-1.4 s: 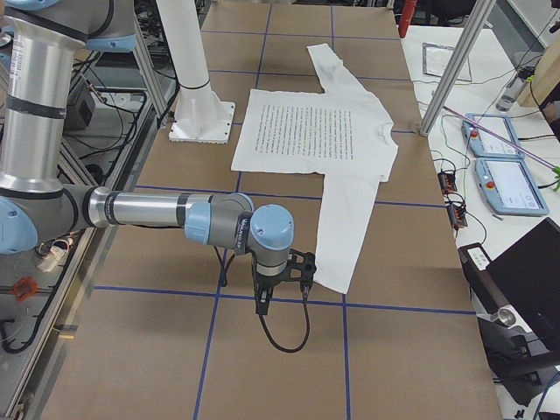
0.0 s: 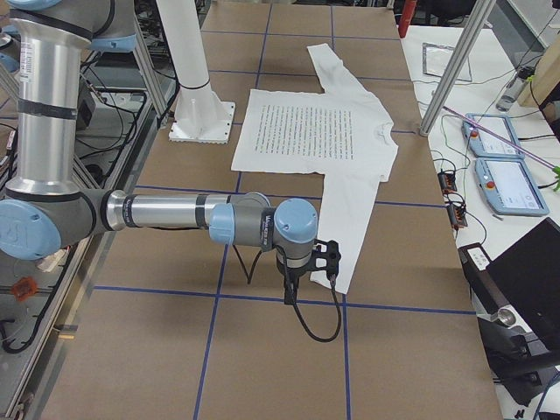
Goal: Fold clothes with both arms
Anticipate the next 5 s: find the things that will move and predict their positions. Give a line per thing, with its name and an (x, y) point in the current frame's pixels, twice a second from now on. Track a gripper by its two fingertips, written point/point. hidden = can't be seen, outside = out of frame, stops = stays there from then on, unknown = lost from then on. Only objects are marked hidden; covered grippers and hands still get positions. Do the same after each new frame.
white long-sleeved shirt: (327, 150) (327, 150) (327, 150) (327, 150) (327, 150) (327, 150) (327, 150) (327, 148) (327, 143) (326, 136) (325, 129)
robot's right gripper: (292, 266)/(290, 297) (307, 278)/(308, 308) (321, 279)/(326, 306) (331, 271)/(338, 296) (331, 273)/(338, 297) (332, 279)/(336, 295) (335, 283)/(335, 285) (341, 266)/(341, 266) (355, 211)/(355, 212) (365, 139)/(365, 140) (362, 76)/(362, 76)

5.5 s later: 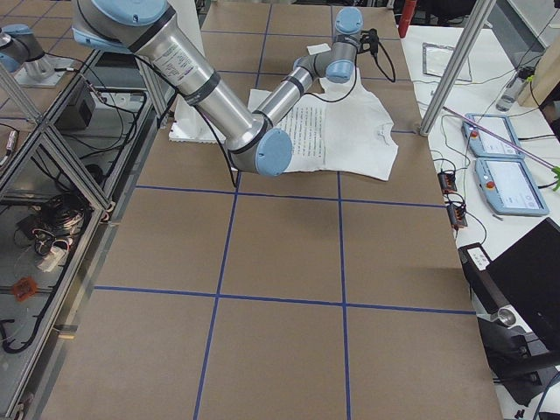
robot's left gripper: outside outside outside outside outside/(333, 2) (319, 17)/(321, 24) (314, 35)/(316, 43) (316, 41)/(318, 48) stops
robot's right gripper: (344, 69)/(344, 70) (342, 86)/(342, 86) (326, 85)/(327, 90) (322, 78)/(326, 92) (330, 82)/(332, 95) (342, 108)/(345, 123) (347, 135)/(351, 152) (344, 141)/(349, 159) stops

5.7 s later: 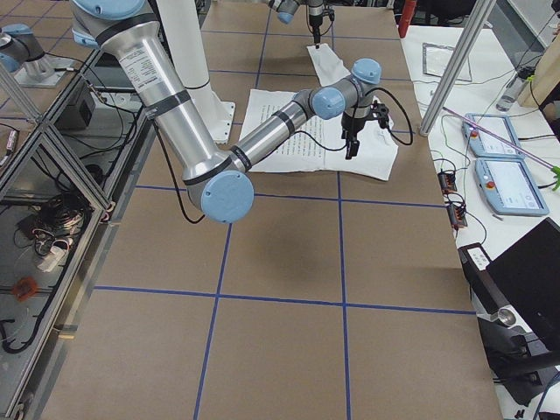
robot's left gripper: (315, 44)/(316, 49) (315, 45)/(316, 49) (315, 45)/(316, 49) (315, 46)/(316, 49) (315, 47)/(316, 49) (317, 47)/(317, 47) (323, 45)/(324, 45) (342, 47)/(342, 47) (341, 58)/(341, 58) (334, 65)/(334, 65) (332, 95)/(332, 95)
robot's right gripper: (344, 140)/(348, 159) (344, 140)/(348, 159) (344, 140)/(348, 159) (344, 140)/(348, 159) (344, 140)/(348, 159) (345, 142)/(349, 161) (337, 153)/(340, 172) (320, 167)/(322, 188) (313, 176)/(314, 197) stops

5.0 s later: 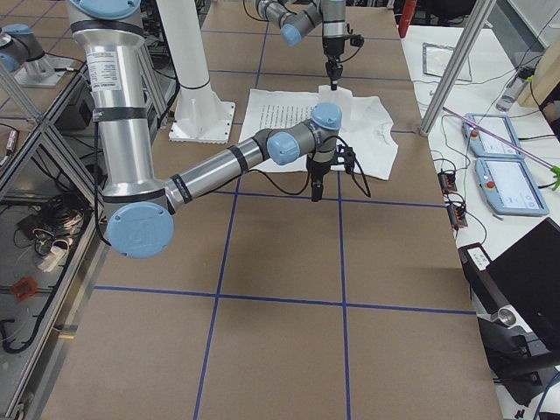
robot's left gripper: (332, 94)/(332, 94) (310, 128)/(311, 130) (301, 132)/(305, 139) (298, 112)/(301, 120) (295, 89)/(297, 96) (295, 76)/(297, 84) stops
robot's right gripper: (313, 179)/(315, 200) (315, 183)/(316, 204) (316, 181)/(317, 202) (314, 172)/(315, 193) (292, 154)/(289, 173) (264, 146)/(259, 163) (249, 152)/(245, 168) (246, 156)/(242, 171) (243, 157)/(239, 171) (241, 160)/(238, 172) (239, 161)/(235, 172)

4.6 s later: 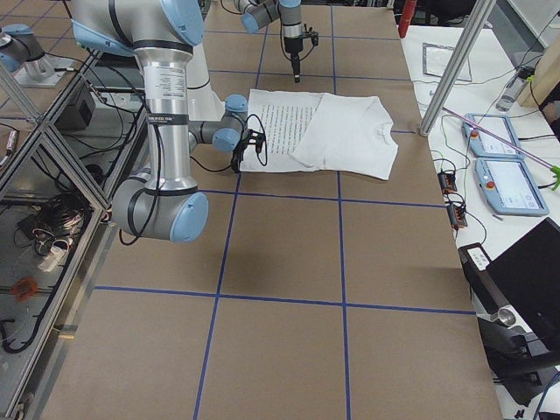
robot's left gripper: (296, 75)/(297, 83) (296, 75)/(297, 83) (296, 75)/(297, 83) (296, 76)/(298, 83) (295, 74)/(297, 82) (278, 69)/(280, 77) (257, 78)/(259, 86) (254, 82)/(255, 91) (254, 86)/(255, 94) (254, 89)/(255, 95) (253, 91)/(254, 95)
robot's right gripper: (241, 160)/(238, 173) (238, 161)/(235, 172) (238, 162)/(235, 171) (237, 165)/(236, 168) (237, 163)/(237, 163) (239, 152)/(239, 153) (241, 150)/(241, 150) (243, 148)/(242, 149) (244, 146)/(244, 147) stops

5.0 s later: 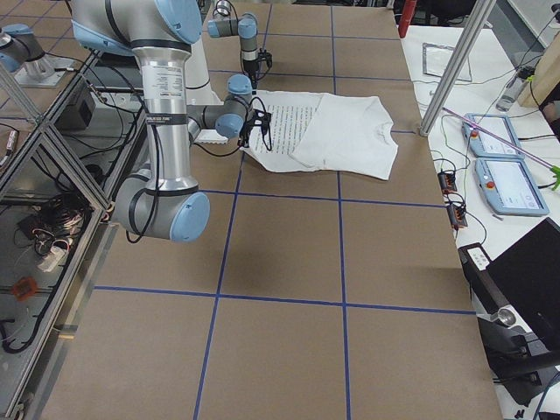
white long-sleeved shirt: (319, 132) (317, 129) (314, 127) (310, 124) (303, 122) (296, 120) (307, 119) (312, 120) (316, 120) stops
robot's left gripper: (253, 91)/(254, 95) (252, 92)/(252, 93) (247, 78)/(247, 78) (233, 61)/(233, 61) (223, 54)/(223, 55) (250, 51)/(250, 51) (283, 49)/(283, 49) (308, 60)/(308, 60) (333, 68)/(334, 68) (339, 73)/(339, 73) (342, 76)/(342, 76)
robot's right gripper: (247, 146)/(247, 147) (248, 146)/(248, 147) (245, 139)/(245, 140) (221, 125)/(221, 126) (220, 119)/(219, 120) (254, 117)/(254, 118) (296, 121)/(295, 122) (329, 126)/(329, 126) (345, 133)/(345, 134) (354, 138)/(354, 138) (356, 147)/(356, 148)

